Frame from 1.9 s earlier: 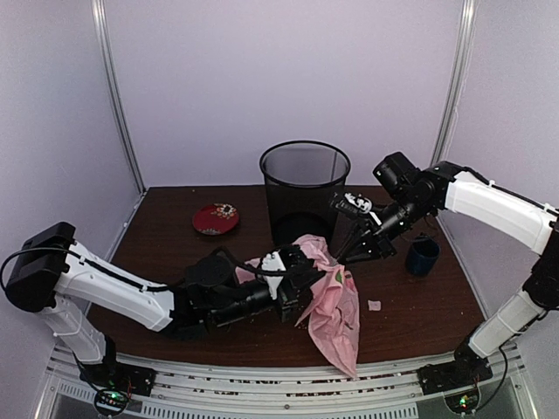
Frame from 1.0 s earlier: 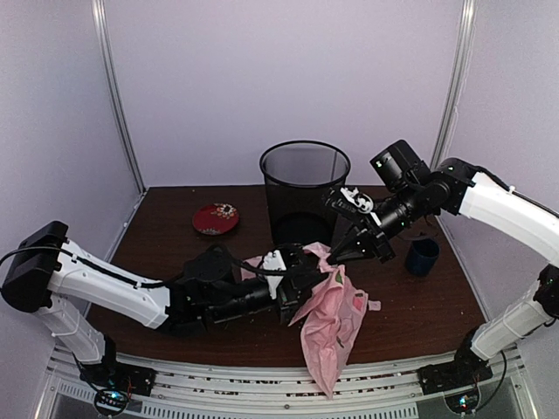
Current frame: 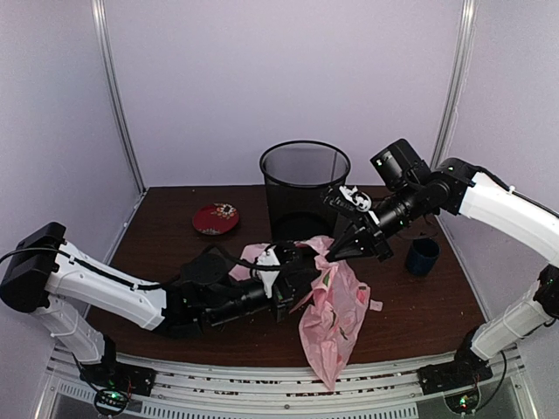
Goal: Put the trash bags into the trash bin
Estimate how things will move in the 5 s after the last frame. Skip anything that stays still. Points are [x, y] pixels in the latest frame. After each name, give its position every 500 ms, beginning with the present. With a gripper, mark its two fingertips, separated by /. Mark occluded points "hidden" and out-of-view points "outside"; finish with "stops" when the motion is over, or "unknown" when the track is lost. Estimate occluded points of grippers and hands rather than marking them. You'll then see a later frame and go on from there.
pink plastic trash bag: [327, 306] [330, 303] [331, 308] [329, 311] [325, 302] [318, 293] [315, 288] [315, 289] [315, 286] [315, 294] [315, 293]
robot's left gripper: [318, 271]/[318, 271] [289, 271]/[289, 271] [286, 231]/[295, 242] [305, 268]/[313, 283] [308, 261]/[319, 273] [288, 244]/[300, 251] [275, 241]/[288, 245] [286, 245]/[296, 246] [297, 251]/[301, 252] [290, 265]/[290, 265] [286, 261]/[287, 261]
robot's right gripper: [327, 259]/[327, 259] [335, 250]/[335, 250] [335, 258]/[335, 258] [325, 263]/[325, 263] [315, 256]/[315, 256] [308, 241]/[308, 241] [306, 236]/[306, 236] [306, 237]/[306, 237] [298, 236]/[298, 236] [320, 225]/[320, 225] [301, 258]/[302, 245]

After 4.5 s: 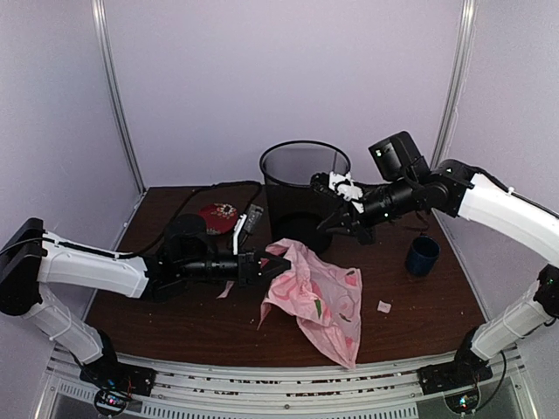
pink plastic trash bag: [315, 295] [315, 293] [311, 287] [313, 288] [314, 289] [314, 289] [314, 289] [314, 288] [314, 286] [314, 284] [314, 281]
robot's left gripper: [289, 265]/[289, 265] [287, 261]/[287, 261] [288, 263]/[288, 263] [281, 269]/[283, 276] [291, 270]/[290, 277] [300, 272]/[298, 275] stops
robot's right gripper: [320, 230]/[320, 229] [300, 259]/[300, 246] [289, 253]/[289, 253] [300, 258]/[300, 258] [302, 259]/[302, 259] [302, 259]/[302, 259] [303, 259]/[303, 259] [302, 258]/[302, 258] [302, 256]/[302, 256] stops

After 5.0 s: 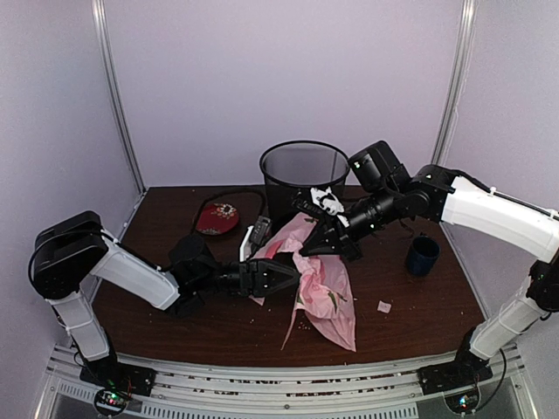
pink plastic trash bag: [314, 281] [315, 287] [316, 293] [317, 292] [318, 291] [325, 296] [332, 301] stops
small pink scrap: [384, 307] [384, 307] [384, 307] [384, 307] [384, 307] [384, 307] [384, 307] [398, 302] stops
robot's left gripper: [301, 276]/[300, 277] [301, 275]/[300, 276] [302, 274]/[300, 275] [304, 269]/[304, 270] [303, 266]/[303, 266] [303, 265]/[303, 265] [304, 268]/[304, 268] [302, 271]/[302, 271] [264, 306]/[271, 308] [244, 318]/[253, 318] [243, 317]/[250, 317]
robot's right gripper: [301, 253]/[301, 253] [299, 254]/[299, 254] [297, 262]/[297, 262] [297, 260]/[297, 260] [298, 255]/[298, 245] [310, 244]/[311, 234] [304, 265]/[303, 256] [304, 266]/[304, 262] [295, 310]/[295, 303] [285, 330]/[287, 317] [281, 330]/[282, 325]

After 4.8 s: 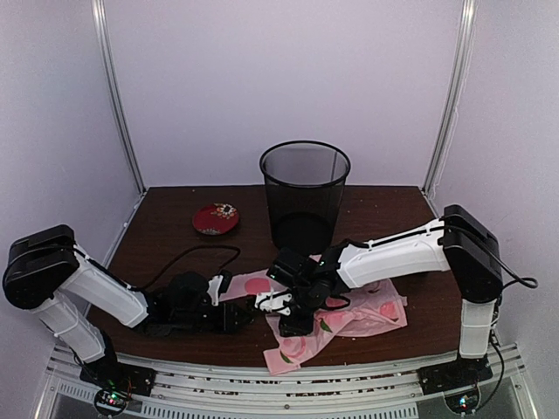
pink plastic trash bag: [328, 307] [331, 298] [334, 291] [338, 291] [338, 288] [337, 286] [337, 287] [339, 273] [341, 263] [339, 278] [331, 286]
robot's left gripper: [243, 317]/[251, 317] [246, 318]/[253, 318] [283, 282]/[286, 288] [290, 270]/[295, 280] [297, 277]/[298, 279] [295, 258]/[304, 269] [293, 252]/[302, 261] [300, 258]/[300, 258] [289, 264]/[289, 264] [298, 246]/[304, 251] [305, 254]/[305, 254]
robot's right gripper: [283, 335]/[284, 322] [283, 320]/[283, 320] [297, 273]/[297, 273] [307, 267]/[307, 267] [308, 258]/[308, 258] [306, 255]/[306, 255] [306, 257]/[306, 257] [306, 257]/[306, 257] [319, 232]/[319, 232] [309, 249]/[309, 249] [308, 253]/[308, 253]

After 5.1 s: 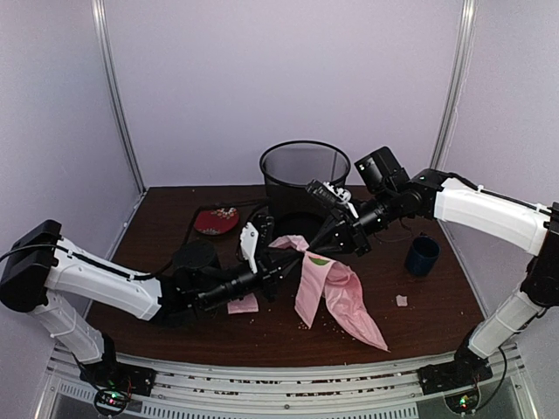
pink plastic trash bag: [327, 288] [328, 293] [326, 295] [333, 289] [342, 277] [339, 276] [333, 283] [330, 289] [327, 294] stops
robot's left gripper: [304, 255]/[304, 255] [287, 259]/[289, 261] [295, 247]/[301, 252] [301, 255]/[302, 255] [290, 257]/[290, 257] [315, 241]/[323, 250] [308, 250]/[308, 250] [299, 259]/[299, 259] [302, 261]/[302, 261] stops
robot's right gripper: [308, 253]/[308, 253] [316, 243]/[316, 243] [309, 261]/[309, 261] [311, 262]/[311, 262] [331, 239]/[331, 239] [324, 250]/[324, 250] [326, 247]/[326, 247] [320, 257]/[317, 247] [305, 260]/[305, 260] [310, 250]/[310, 250] [309, 255]/[306, 244]

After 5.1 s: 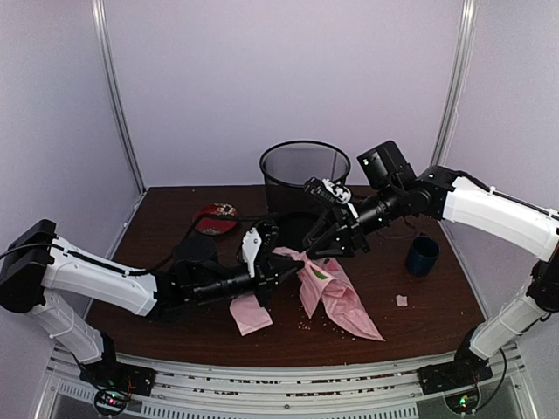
pink plastic trash bag: [324, 293] [325, 295] [327, 298] [328, 291] [328, 285] [333, 278] [337, 272] [336, 274] stops
robot's left gripper: [302, 264]/[302, 264] [304, 270]/[304, 270] [303, 268]/[303, 269] [302, 266]/[302, 266] [303, 250]/[309, 258] [313, 250]/[313, 250] [296, 258]/[296, 258] [307, 241]/[314, 249] [316, 244]/[316, 244] [311, 239]/[316, 244] [316, 240]/[316, 240]
robot's right gripper: [308, 254]/[305, 243] [296, 262]/[295, 252] [297, 258]/[297, 258] [307, 242]/[307, 242] [306, 239]/[306, 239] [306, 240]/[306, 240] [314, 226]/[314, 226] [312, 230]/[312, 230] stops

